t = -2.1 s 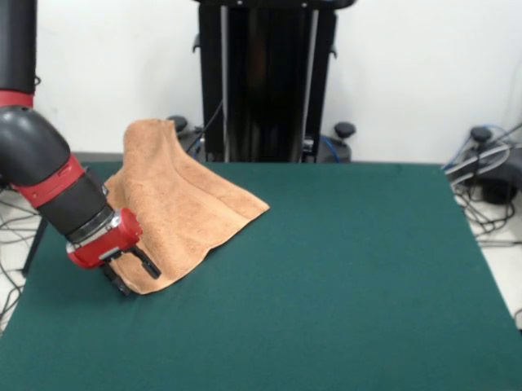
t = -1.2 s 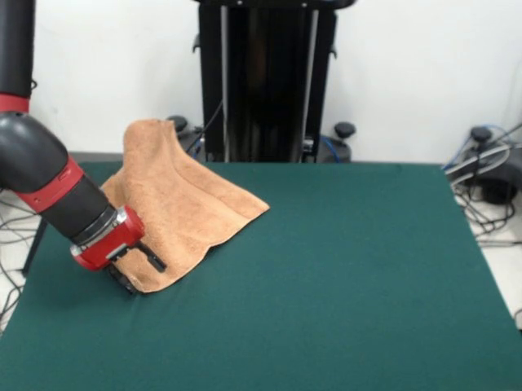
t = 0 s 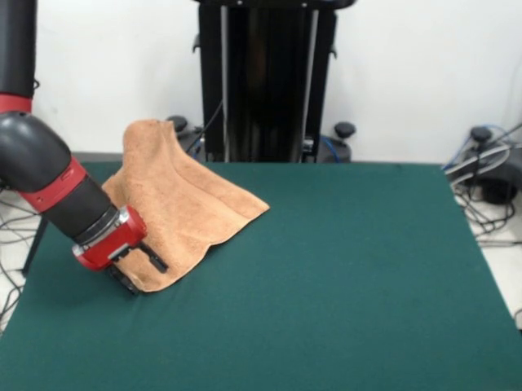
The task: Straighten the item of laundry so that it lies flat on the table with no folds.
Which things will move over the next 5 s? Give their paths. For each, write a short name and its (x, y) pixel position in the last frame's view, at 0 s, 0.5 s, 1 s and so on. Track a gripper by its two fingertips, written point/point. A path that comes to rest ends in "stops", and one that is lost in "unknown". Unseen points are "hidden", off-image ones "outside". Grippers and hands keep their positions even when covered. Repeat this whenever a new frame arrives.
orange towel: (173, 207) (173, 207) (172, 207) (172, 207) (172, 210) (173, 217) (175, 226) (178, 237) (179, 241) (180, 244) (184, 249)
gripper: (162, 273)/(142, 289) (158, 277)/(142, 289) (150, 286)/(150, 286) (150, 286)/(150, 286) (154, 289)/(154, 289) (167, 300)/(167, 300) (185, 312)/(185, 312) (210, 322)/(210, 322) (215, 323)/(215, 323) (220, 325)/(220, 325) (241, 328)/(241, 328)

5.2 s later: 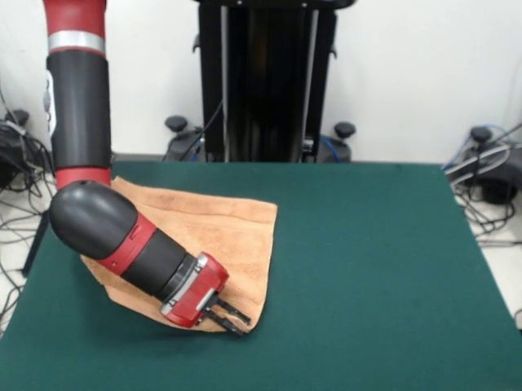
orange towel: (185, 252) (188, 254) (194, 257) (205, 259) (203, 257) (192, 251) (184, 247) (179, 244) (177, 243) (177, 242) (184, 245)
gripper: (246, 328)/(246, 328) (254, 326)/(254, 326) (266, 327)/(266, 327) (285, 326)/(285, 326) (284, 324)/(284, 324) (253, 306)/(253, 306) (236, 292)/(236, 292) (227, 290)/(227, 290) (229, 289)/(229, 289) (239, 290)/(239, 290) (263, 296)/(263, 296)

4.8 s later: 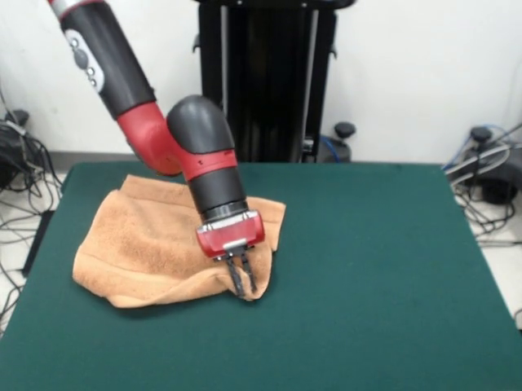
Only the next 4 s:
orange towel: (178, 242) (191, 249) (196, 253) (197, 254) (209, 262) (219, 268) (231, 275) (228, 278) (225, 278)
gripper: (253, 292)/(253, 292) (279, 302)/(279, 302) (286, 306)/(286, 306) (290, 308)/(290, 308) (301, 307)/(301, 307) (314, 308)/(314, 308) (348, 318)/(348, 318) (333, 320)/(333, 320) (320, 317)/(320, 317)

